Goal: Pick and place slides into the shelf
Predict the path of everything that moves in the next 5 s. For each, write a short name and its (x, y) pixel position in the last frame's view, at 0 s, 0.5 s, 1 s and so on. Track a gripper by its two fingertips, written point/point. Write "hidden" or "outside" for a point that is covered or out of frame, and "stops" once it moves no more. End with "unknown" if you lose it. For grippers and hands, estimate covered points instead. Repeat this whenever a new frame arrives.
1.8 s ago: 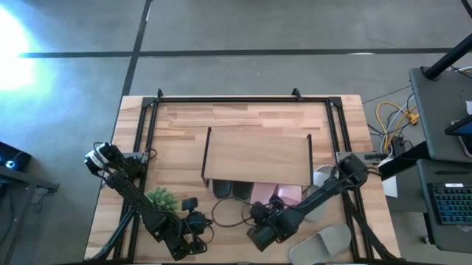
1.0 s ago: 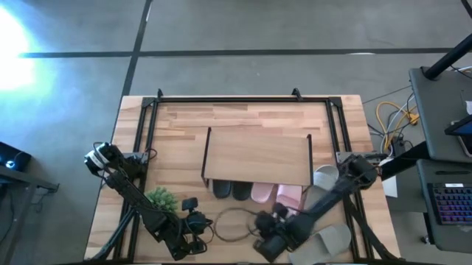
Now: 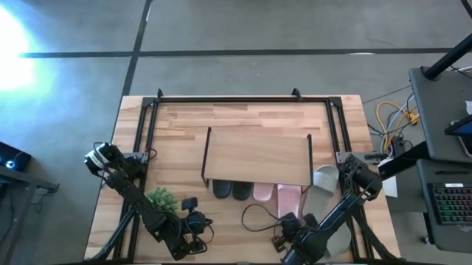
pink slide sandal: (289, 191) (288, 185) (285, 174) stops
robot's right gripper: (286, 228)/(286, 228) (281, 212)/(282, 212) (279, 200)/(279, 199) (285, 223)/(286, 223) (329, 234)/(329, 234) (324, 230)/(331, 227) (324, 243)/(332, 238) (319, 242)/(328, 239) (324, 239)/(332, 235) (329, 240)/(337, 236) (334, 240)/(334, 240)

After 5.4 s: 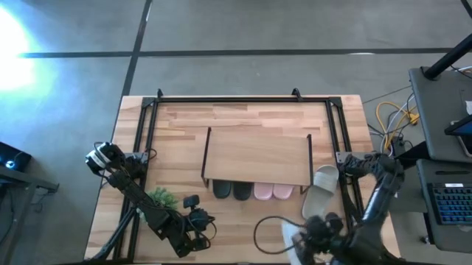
gray slide sandal: (299, 254) (266, 188) (271, 176) (275, 163) stops
robot's left gripper: (215, 219)/(215, 219) (216, 218)/(216, 218) (217, 203)/(217, 203) (217, 199)/(217, 199) (217, 199)/(217, 199) (217, 199)/(217, 199) stops
robot's right gripper: (304, 236)/(304, 236) (274, 172)/(274, 172) (278, 139)/(278, 139) (279, 143)/(279, 143) (278, 152)/(281, 146) (271, 157)/(276, 148) (287, 196)/(290, 188) (322, 224)/(327, 217) (326, 210)/(332, 200) (328, 201)/(335, 192) (325, 193)/(332, 186)

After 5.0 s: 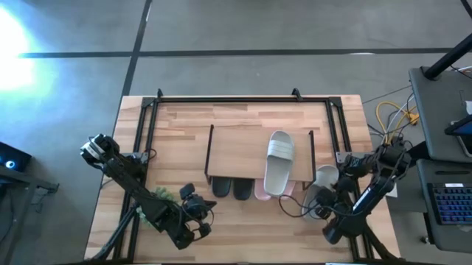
gray slide sandal: (320, 193) (318, 204) (317, 222) (302, 239) (254, 187) (246, 171) (249, 167) (252, 159) stops
robot's right gripper: (325, 193)/(332, 186) (329, 184)/(331, 181) (326, 208)/(326, 208) (302, 224)/(302, 223) (264, 171)/(264, 170) (253, 156)/(253, 155) (256, 154)/(256, 154) (258, 145)/(259, 144) (258, 149)/(261, 142) (265, 162)/(269, 154) (287, 188)/(292, 184)

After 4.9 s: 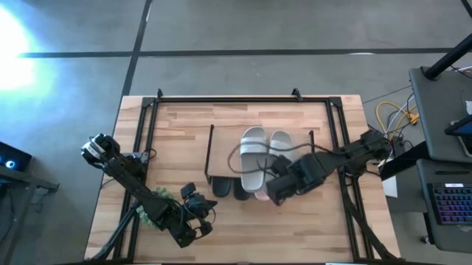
gray slide sandal: (278, 163) (278, 163) (278, 163) (274, 162) (271, 161) stops
gray slide sandal: (253, 160) (253, 160) (253, 160) (250, 159) (246, 158) stops
robot's left gripper: (217, 202)/(217, 202) (217, 202)/(217, 202) (217, 202)/(217, 202) (217, 202)/(217, 202) (217, 202)/(217, 202) (226, 194)/(226, 194) (225, 197)/(225, 197) (236, 167)/(236, 167) (224, 139)/(224, 139) (199, 138)/(199, 138) (189, 145)/(189, 145)
robot's right gripper: (281, 183)/(286, 178) (304, 176)/(305, 176) (298, 170)/(298, 169) (289, 160)/(289, 160) (292, 161)/(292, 161) (281, 174)/(281, 173) (272, 201)/(272, 200) (279, 179)/(279, 179) (316, 154)/(316, 153) (326, 159)/(326, 159) (322, 158)/(322, 158)

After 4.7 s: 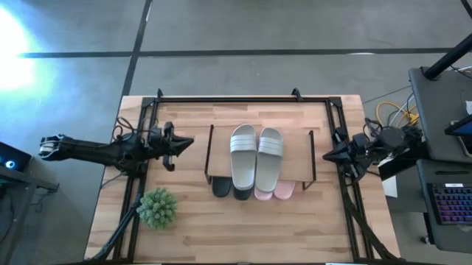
robot's left gripper: (192, 139)/(192, 139) (188, 146)/(188, 146) stops
robot's right gripper: (323, 157)/(323, 157) (321, 159)/(321, 159) (314, 163)/(314, 163) (306, 157)/(306, 156) (305, 160)/(305, 160) (302, 160)/(302, 160) (301, 158)/(301, 158) (301, 152)/(301, 152) stops

